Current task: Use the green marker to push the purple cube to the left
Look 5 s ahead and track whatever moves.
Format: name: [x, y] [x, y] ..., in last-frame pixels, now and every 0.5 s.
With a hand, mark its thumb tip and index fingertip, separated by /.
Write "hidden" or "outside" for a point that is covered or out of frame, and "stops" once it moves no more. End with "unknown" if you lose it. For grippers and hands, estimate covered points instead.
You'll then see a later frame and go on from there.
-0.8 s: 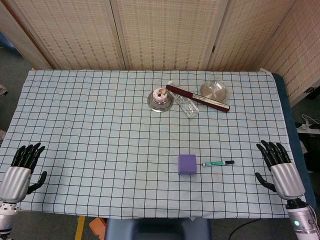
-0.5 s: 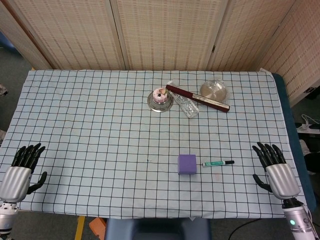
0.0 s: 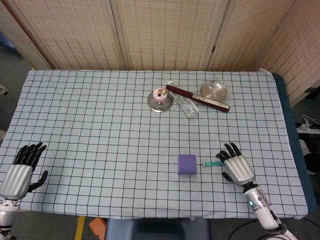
green marker: [218, 163] [219, 164] [221, 167] [224, 170] [221, 167] [209, 164] [190, 164] [170, 166] [162, 163] [159, 157] [146, 157]
purple cube: [187, 164] [187, 164] [187, 164] [187, 164] [187, 164] [181, 164] [166, 165] [146, 165] [138, 161] [135, 159] [122, 159]
right robot hand: [223, 173]/[217, 155] [215, 170]/[211, 160] [216, 171]/[213, 162] [218, 172]/[215, 163] [215, 169]/[213, 160] [203, 167]/[200, 158] [185, 167]/[181, 158] [166, 169]/[160, 160] [158, 166]/[151, 157] [154, 162]/[148, 152] [141, 161]/[135, 151]

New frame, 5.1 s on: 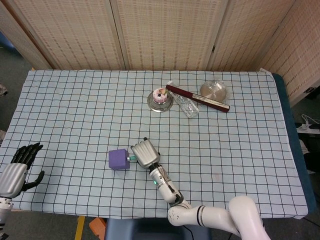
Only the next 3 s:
green marker: [143, 157] [131, 157] [123, 160] [142, 154] [205, 159] [198, 148] [197, 145]
purple cube: [119, 160] [106, 161] [99, 163] stops
left robot hand: [43, 172]/[42, 145] [42, 172]/[42, 146] [42, 173]/[42, 146] [45, 173]/[45, 148] [46, 175]/[47, 149] stops
right robot hand: [138, 161]/[133, 151] [126, 163]/[119, 153] [119, 165]/[111, 155] [137, 158]/[130, 149] [198, 163]/[194, 151] [210, 168]/[202, 143] [258, 170]/[261, 142]

